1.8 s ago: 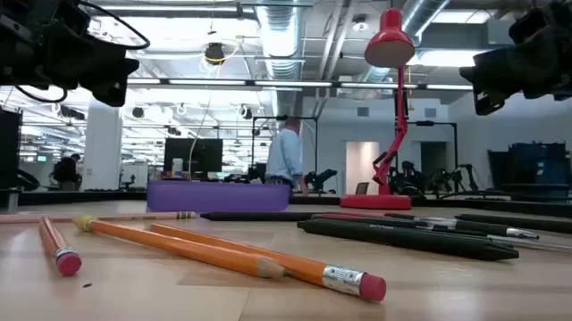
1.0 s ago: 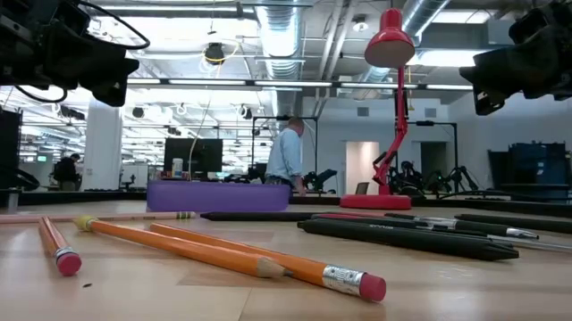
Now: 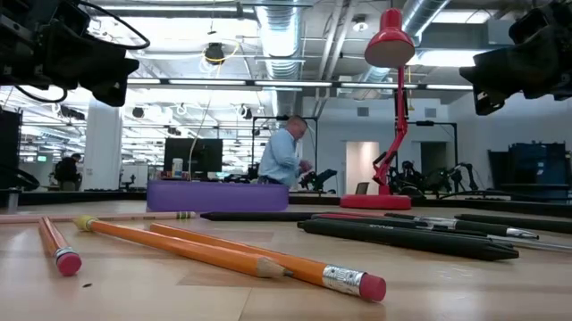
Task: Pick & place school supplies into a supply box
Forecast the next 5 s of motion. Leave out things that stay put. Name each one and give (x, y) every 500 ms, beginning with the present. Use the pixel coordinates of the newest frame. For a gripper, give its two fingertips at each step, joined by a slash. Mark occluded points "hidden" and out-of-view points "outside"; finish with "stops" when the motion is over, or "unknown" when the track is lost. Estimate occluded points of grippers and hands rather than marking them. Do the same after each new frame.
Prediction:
robot's left gripper: (137, 63)/(127, 55) (137, 63)/(127, 55) (144, 58)/(137, 46) (145, 54)/(139, 41) (152, 63)/(148, 52) (154, 74)/(151, 62) (144, 6)/outside (151, 23)/(146, 15) outside (178, 40)/(174, 35) (187, 82)/(183, 78)
robot's right gripper: (473, 62)/(461, 71) (473, 62)/(461, 71) (472, 62)/(460, 71) (466, 57)/(456, 65) (468, 41)/(459, 56) outside outside outside outside outside (359, 46)/(357, 52)

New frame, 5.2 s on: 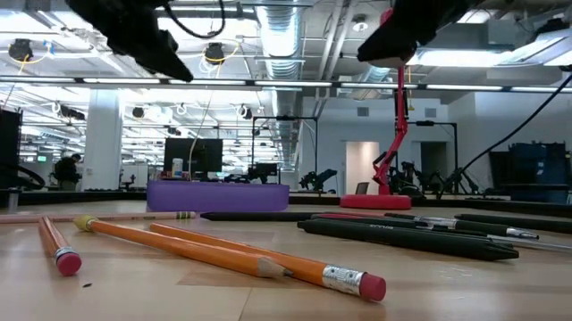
pale pink pencil: (95, 217) (95, 217) (95, 217) (95, 217) (95, 216) (93, 216) (104, 189) (125, 145) (198, 149) (222, 159) hidden
robot's left gripper: (193, 80)/(190, 76) (125, 159)/(121, 157) (103, 178)/(91, 180) (104, 207)/(92, 213) (96, 224)/(86, 231) (87, 227)/(86, 228) (78, 207)/(78, 207) (135, 147)/(135, 147) (209, 150)/(209, 150) (228, 160)/(228, 160) (221, 159)/(224, 165)

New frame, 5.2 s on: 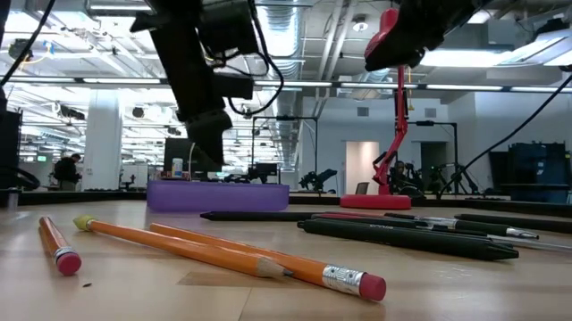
black pen: (517, 222) (517, 222) (517, 222) (517, 222) (517, 222) (516, 222) (516, 222) (497, 217) (428, 189) (364, 132) (312, 107)
robot's left gripper: (219, 157)/(221, 164) (208, 114)/(207, 121) (198, 85)/(198, 92) (200, 78)/(201, 85) (198, 79)/(200, 87) (198, 80)/(199, 88) (197, 83)/(197, 90) (197, 83)/(197, 90) (195, 77)/(198, 84) (169, 76)/(174, 81) (143, 66)/(149, 70)
robot's right gripper: (367, 63)/(366, 69) (408, 88)/(410, 91) (512, 183)/(517, 180) (507, 190)/(519, 188) (509, 226)/(516, 219) (520, 234)/(525, 228) (529, 240)/(530, 237) (484, 228)/(484, 228) (416, 191)/(416, 191) (353, 120)/(353, 120) (306, 97)/(306, 97)

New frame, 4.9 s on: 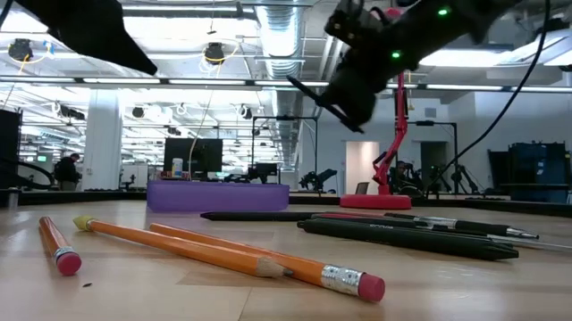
black pen: (324, 104) (263, 118) (235, 151) (233, 163) hidden hidden hidden hidden hidden hidden hidden
orange pencil with pink eraser: (58, 245) (58, 245) (58, 245) (58, 245) (58, 245) (58, 245) (58, 245) (58, 245) (64, 244) (80, 241) (91, 237)
robot's left gripper: (148, 68)/(153, 72) (132, 70)/(138, 75) (120, 79)/(125, 84) (120, 79)/(124, 85) (117, 83)/(121, 89) (116, 107)/(108, 115) (91, 125)/(66, 130) (112, 124)/(66, 122) (78, 222)/(21, 232) (73, 257)/(17, 268) (62, 267)/(57, 269)
robot's right gripper: (315, 101)/(315, 101) (256, 112)/(256, 112) (222, 154)/(222, 154) (224, 164)/(225, 161) (234, 158)/(236, 151) (291, 112)/(288, 111) (346, 62)/(341, 66) (366, 42)/(362, 46) (368, 45)/(364, 49) (368, 45)/(363, 49) (377, 70)/(373, 71)

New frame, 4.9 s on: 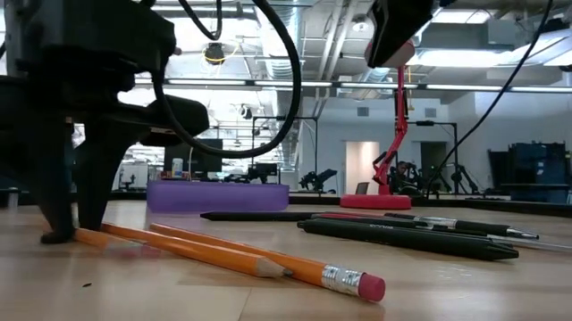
orange pencil with pink eraser: (92, 238) (88, 233) (75, 215) (66, 210) (139, 152) (204, 159) (219, 165) hidden hidden hidden hidden
orange pencil with yellow eraser cap: (183, 247) (204, 242) (192, 218) (207, 218) (207, 218) (207, 218) (207, 218) (207, 218) (207, 218) (207, 218) (186, 219)
orange pencil with pink eraser: (269, 259) (295, 249) (344, 235) (344, 235) (344, 235) (344, 235) (344, 235) (344, 235) (344, 235) (344, 235) (351, 236)
robot's left gripper: (61, 268)/(48, 270) (60, 265)/(58, 265) (78, 228)/(78, 228) (75, 214)/(75, 214) (154, 144)/(154, 144) (218, 161)/(218, 161) (231, 166)/(231, 168) (223, 161)/(222, 172) (217, 96)/(213, 103) (129, 43)/(120, 47) outside
robot's right gripper: (375, 66)/(371, 67) (381, 76)/(376, 77) (381, 77)/(376, 77) (377, 78)/(373, 77) (374, 82)/(372, 80) (373, 82)/(371, 80) (376, 83)/(374, 81) (376, 82)/(374, 81) (334, 60)/(330, 64) (298, 164)/(292, 164) (268, 197)/(263, 196)

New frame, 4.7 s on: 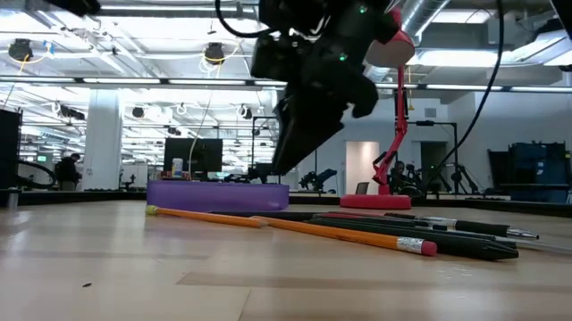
orange pencil with yellow eraser cap: (207, 218) (172, 220) (136, 222) (147, 222) (158, 221) (166, 221) stops
orange pencil with pink eraser: (344, 235) (356, 237) (368, 240) stops
black pen: (276, 217) (278, 217) (281, 217) (282, 202) (284, 187) (277, 186) (262, 210) stops
robot's left gripper: (98, 12)/(88, 13) outside outside outside outside outside outside stops
robot's right gripper: (277, 172)/(272, 172) (273, 216)/(269, 213) (293, 220)/(289, 216) (300, 219)/(299, 218) (298, 201)/(298, 200) (286, 164)/(286, 164) (262, 166)/(262, 166) (288, 202)/(286, 200) (291, 203)/(288, 198) (295, 205)/(293, 201) (294, 205)/(292, 202)

